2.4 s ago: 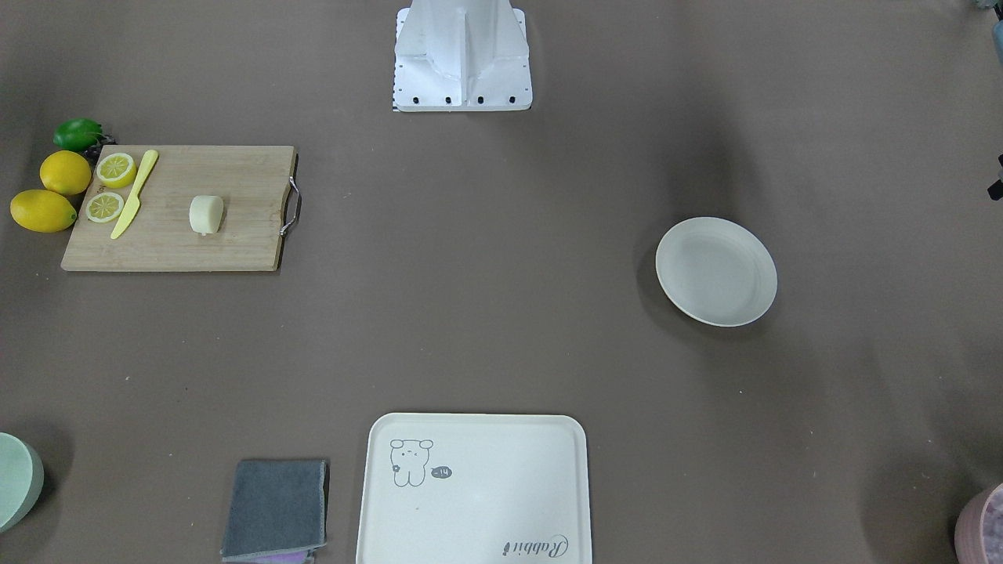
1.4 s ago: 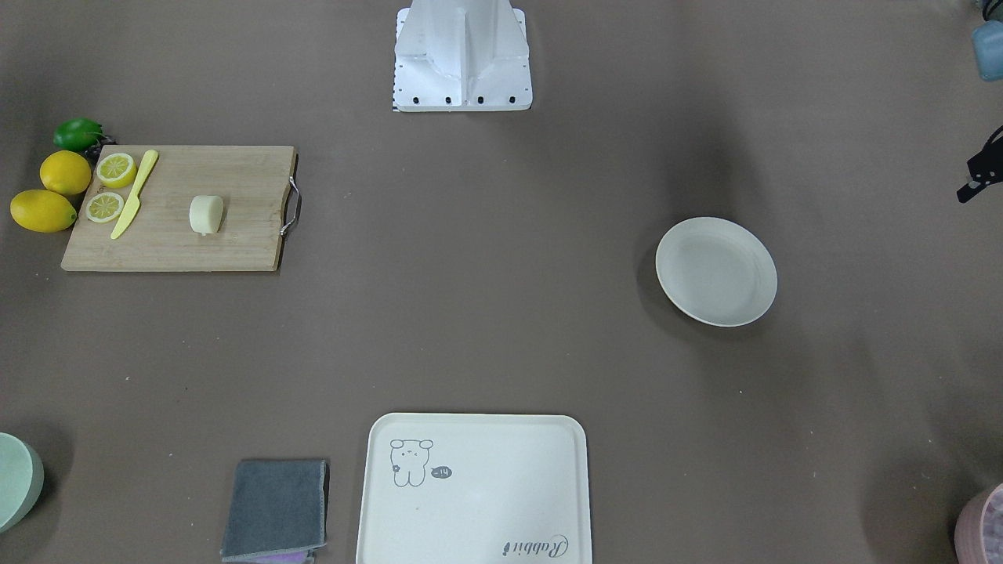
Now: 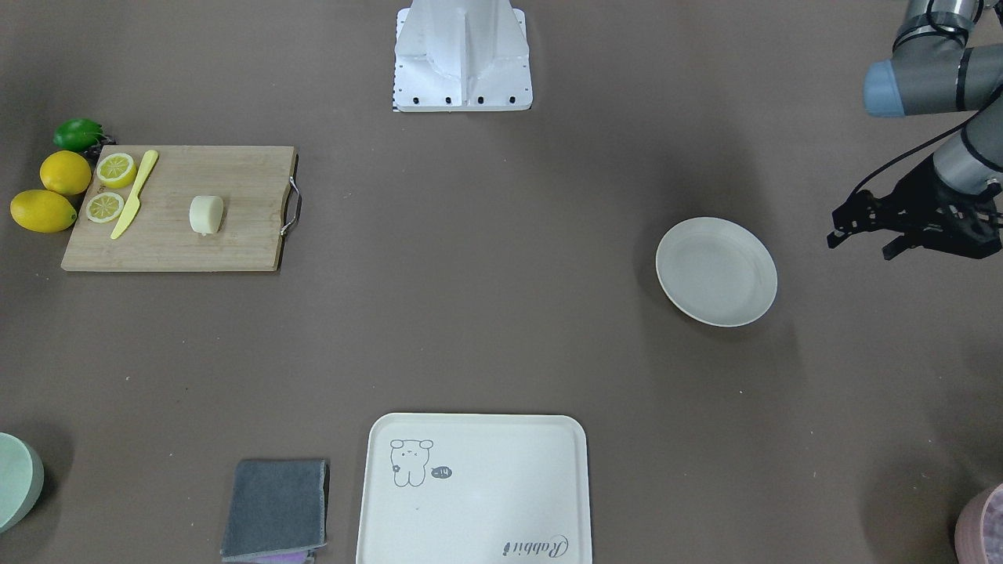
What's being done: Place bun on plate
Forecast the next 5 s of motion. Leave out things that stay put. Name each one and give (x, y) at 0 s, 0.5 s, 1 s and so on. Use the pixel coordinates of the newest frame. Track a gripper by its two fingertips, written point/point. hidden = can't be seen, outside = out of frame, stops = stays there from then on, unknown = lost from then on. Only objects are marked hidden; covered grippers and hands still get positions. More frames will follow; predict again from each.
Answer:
round white plate: (716, 271) (716, 271) (716, 271) (713, 271) (700, 270) (687, 270) (601, 249) (519, 238) (453, 237) stops
robot's left gripper: (881, 256)/(829, 244) (821, 284)/(775, 273) (790, 283)/(755, 275) (784, 282)/(757, 277) (776, 279)/(760, 276) (755, 273)/(754, 273) (671, 248)/(670, 248) (557, 227)/(556, 227) (513, 234)/(512, 234) stops
robot's right gripper: outside outside outside outside outside outside outside (115, 216)/(54, 222) (192, 219)/(135, 221) (222, 213)/(167, 214) (228, 216)/(178, 217)

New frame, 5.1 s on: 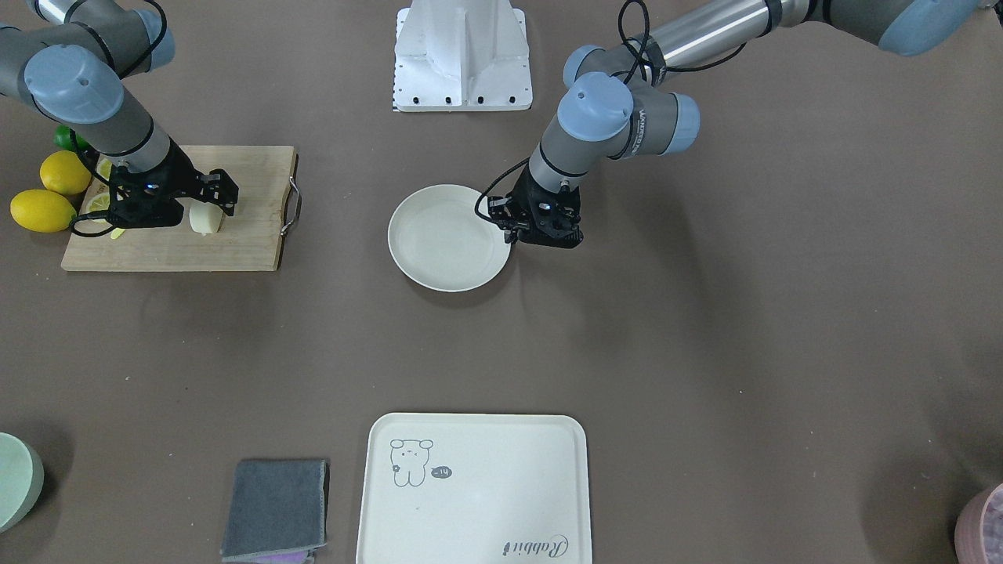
small pale bun: (207, 215) (214, 217) (257, 219) (369, 224) (415, 228) (432, 232) (445, 235) stops
robot's left gripper: (511, 239)/(509, 239) (519, 236)/(496, 232) (570, 224)/(520, 215) (694, 227)/(644, 217) (759, 233)/(708, 223) (764, 232)/(712, 222) (767, 230)/(715, 220) (775, 229)/(722, 219) (881, 224)/(824, 211) (956, 197)/(903, 187) (959, 187)/(909, 175)
robot's right gripper: (228, 217)/(181, 219) (221, 220)/(198, 221) (252, 228)/(242, 229) (374, 230)/(363, 233) (435, 234)/(424, 236) (446, 242)/(434, 244) (452, 242)/(437, 244) (459, 233)/(405, 241) (289, 253)/(224, 266) (12, 254)/outside outside

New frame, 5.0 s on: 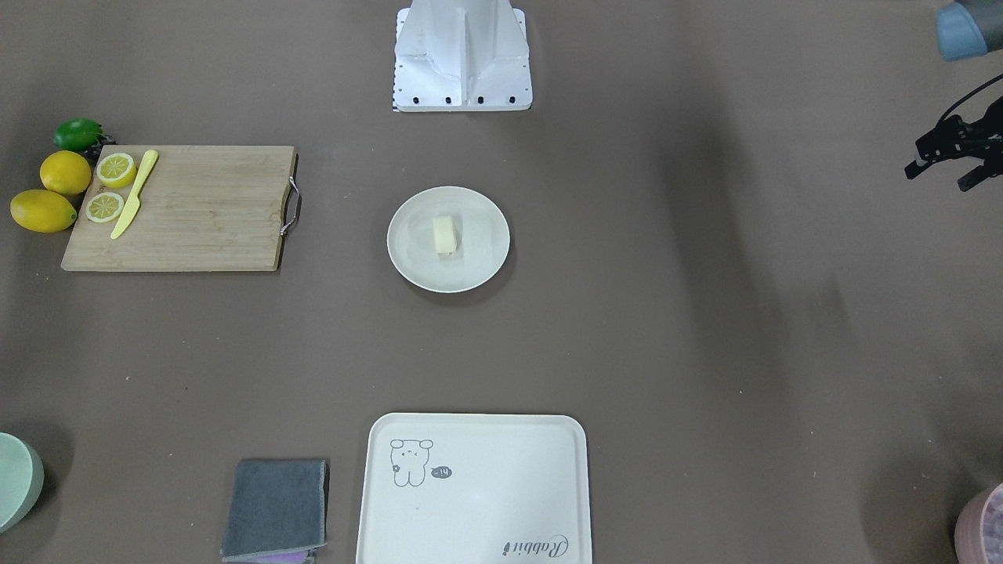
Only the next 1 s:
robot's left gripper: (959, 187)/(909, 175) (968, 182)/(919, 170) (987, 186)/(935, 175)

